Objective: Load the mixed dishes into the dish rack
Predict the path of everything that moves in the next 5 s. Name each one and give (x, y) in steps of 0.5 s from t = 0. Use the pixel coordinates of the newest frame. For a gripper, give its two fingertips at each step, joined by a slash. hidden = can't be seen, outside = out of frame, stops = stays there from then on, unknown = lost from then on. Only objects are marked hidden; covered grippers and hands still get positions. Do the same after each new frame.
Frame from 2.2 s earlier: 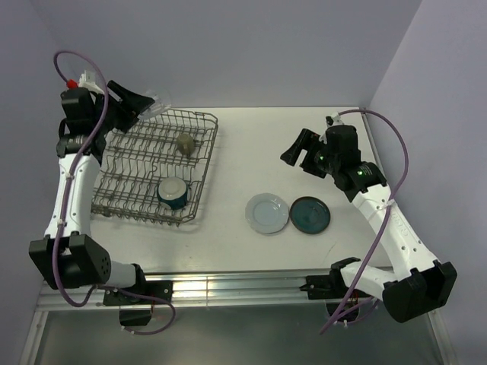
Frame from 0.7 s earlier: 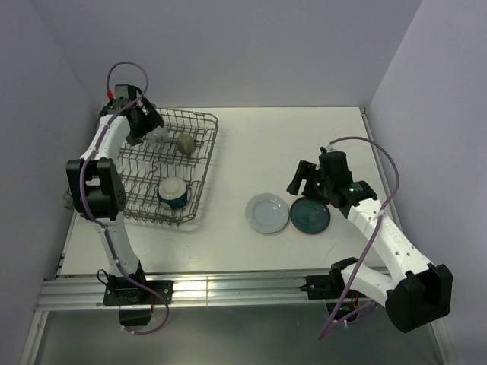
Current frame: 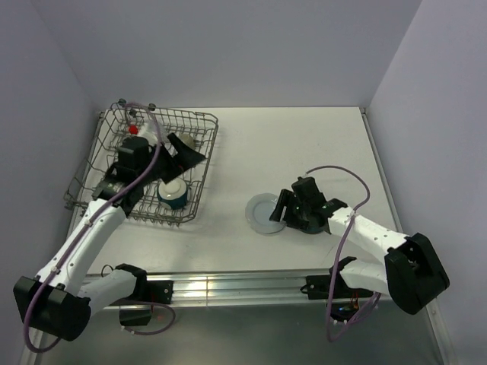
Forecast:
pale blue plate: (267, 213) (263, 211) (261, 202) (259, 194) (258, 174) (256, 186) (248, 198) (229, 187) hidden hidden (136, 161)
robot's left gripper: (185, 168)/(203, 156) (201, 186)/(218, 176) (202, 187)/(219, 176) (201, 187)/(218, 177) (202, 185)/(219, 177) (214, 183)/(227, 178) (222, 188)/(232, 187) (226, 189)/(227, 189) (142, 152)/(143, 152) (117, 159)/(118, 159) (126, 157)/(127, 157)
robot's right gripper: (271, 218)/(288, 224) (266, 216)/(276, 225) (268, 215)/(272, 221) (267, 209)/(267, 209) (277, 157)/(277, 158) (274, 198)/(274, 198) (266, 202)/(266, 202) (259, 195)/(267, 197) (285, 186)/(304, 190) (283, 191)/(302, 195) (280, 198)/(299, 202)

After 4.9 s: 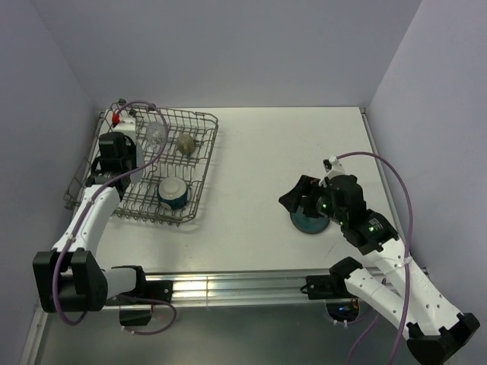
pale blue plate: (135, 161) (139, 160) (143, 159) (145, 157) (145, 157) (146, 156) hidden hidden (146, 156) stops
dark teal plate: (310, 215) (310, 215) (310, 215) (310, 215) (310, 215) (310, 215) (310, 215) (310, 215) (304, 214) (286, 207) (273, 203)
robot's left gripper: (124, 157)/(125, 157) (126, 152)/(127, 152) (130, 152)/(131, 152) (135, 151)/(136, 151) (135, 150)/(136, 150) (121, 149)/(147, 152) (109, 143)/(137, 142) (179, 130)/(205, 128) (203, 158)/(228, 155) (203, 180)/(226, 178) (230, 196)/(254, 201)
robot's right gripper: (280, 198)/(299, 201) (280, 199)/(299, 202) (280, 200)/(299, 203) (281, 200)/(299, 203) (281, 199)/(300, 202) (280, 198)/(299, 201) (284, 196)/(303, 201) (288, 209)/(307, 214) (286, 212)/(289, 213) (274, 205)/(274, 205) (260, 190)/(260, 190)

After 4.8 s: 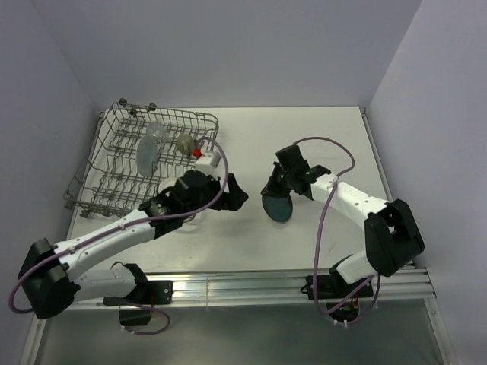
dark teal plate: (277, 204) (269, 202) (257, 202) (245, 202) (205, 155) (140, 121) (120, 135) (120, 151) (117, 152) (122, 151) (123, 153)
robot's left gripper: (223, 191)/(246, 194) (237, 200)/(262, 206) (243, 201)/(267, 206) (248, 202)/(252, 203) (198, 156)/(203, 156) (123, 127)/(128, 127) (108, 139)/(112, 138) (113, 153)/(117, 152) (110, 152)/(115, 152) (116, 151)/(120, 151) (109, 152)/(122, 151)
robot's right gripper: (263, 193)/(263, 193) (259, 188)/(259, 188) (257, 190)/(257, 190) (256, 182)/(267, 193) (281, 168)/(297, 177) (283, 185)/(299, 193) (281, 191)/(298, 198) (280, 192)/(297, 198) stops

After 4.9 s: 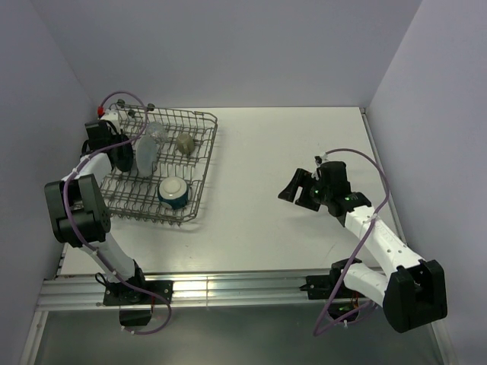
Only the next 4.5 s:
robot's left gripper: (113, 152)/(121, 151) (93, 154)/(120, 150) (88, 125)/(113, 112) (235, 154)/(235, 157) (239, 202)/(240, 200) (210, 194)/(227, 194) (196, 212)/(211, 213) (193, 209)/(202, 214) (195, 212)/(204, 216) (195, 213)/(204, 216)
robot's right gripper: (280, 195)/(296, 201) (280, 195)/(296, 201) (281, 196)/(298, 203) (279, 193)/(294, 199) (277, 202)/(287, 206) (285, 204)/(296, 207) (287, 209)/(300, 211) (283, 212)/(294, 211) stops

